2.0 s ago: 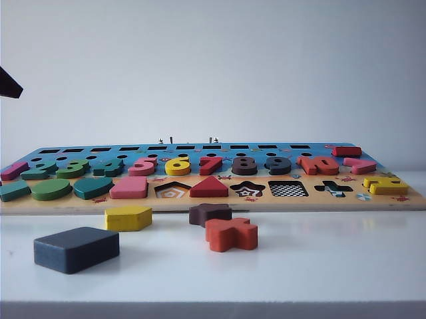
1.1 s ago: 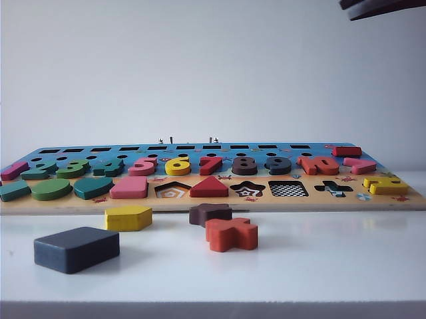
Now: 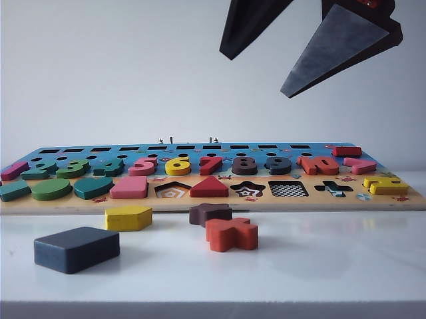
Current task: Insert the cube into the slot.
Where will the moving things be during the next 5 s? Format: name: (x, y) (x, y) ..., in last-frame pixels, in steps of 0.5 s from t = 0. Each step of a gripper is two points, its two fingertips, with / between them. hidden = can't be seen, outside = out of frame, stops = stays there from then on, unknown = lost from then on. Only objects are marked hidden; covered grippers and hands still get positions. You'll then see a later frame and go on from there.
dark blue square block: (77, 249) (77, 249) (77, 249) (77, 249) (77, 249) (77, 249) (77, 249) (77, 249) (77, 249) (78, 248) (81, 242)
robot's left gripper: outside outside (38, 87)/(38, 87) (46, 67)/(46, 67) (35, 65)/(35, 65) (35, 65)/(35, 65) (35, 65)/(35, 65) (35, 65)/(35, 65) (35, 65)/(35, 65) (35, 65)/(35, 65) (39, 65)/(39, 65)
robot's right gripper: (215, 64)/(278, 105) (189, 85)/(257, 123) (106, 124)/(189, 148) (10, 186)/(138, 189) outside/(121, 203) outside/(113, 242) outside/(105, 246) (20, 269)/(116, 242) (5, 270)/(106, 245) (9, 280)/(100, 255) (32, 273)/(84, 258)

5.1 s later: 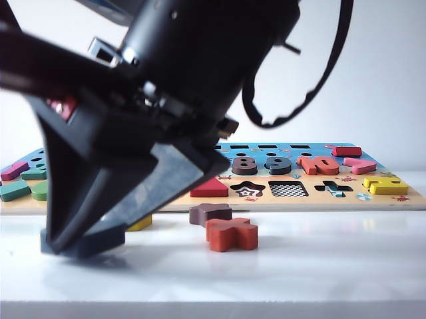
dark blue square block: (83, 238) (140, 145) (266, 105) (299, 115) (295, 134) (286, 157) (284, 162) (286, 171) (287, 177) (288, 180) (289, 182)
robot's left gripper: (39, 65)/(39, 65) (39, 65)/(39, 65) (40, 65)/(40, 65) (94, 51)/(94, 51) (130, 31)/(130, 31) (135, 24)/(135, 24) (135, 25)/(135, 25) (133, 28)/(133, 28) stops
robot's right gripper: (36, 264)/(87, 250) (116, 140)/(153, 141) (250, 117)/(264, 113) (305, 126)/(306, 115) (290, 150)/(290, 136) (280, 175)/(276, 160) (282, 178)/(277, 162) (281, 190)/(279, 175) (281, 195)/(279, 179) stops

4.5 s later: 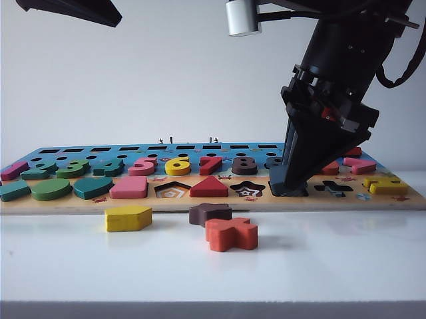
robot's right gripper: (282, 197)/(280, 182) (283, 197)/(281, 182) (283, 198)/(281, 181) (288, 198)/(286, 180) (282, 194)/(282, 176) (281, 184)/(283, 168) (284, 187)/(286, 170) (285, 144)/(288, 138) (302, 190)/(302, 190) (285, 202)/(286, 202) (284, 199)/(284, 198)

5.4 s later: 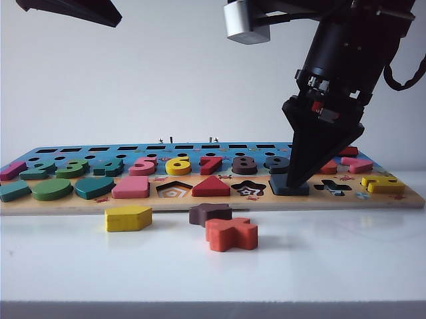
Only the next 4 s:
robot's left gripper: (133, 29)/(133, 29) (133, 29)/(133, 29) (132, 28)/(132, 28) (125, 5)/(125, 5) (74, 29)/(74, 29) (27, 52)/(27, 52) outside outside outside
robot's right gripper: (285, 197)/(285, 197) (277, 166)/(278, 165) (303, 54)/(318, 62) outside outside outside outside outside outside

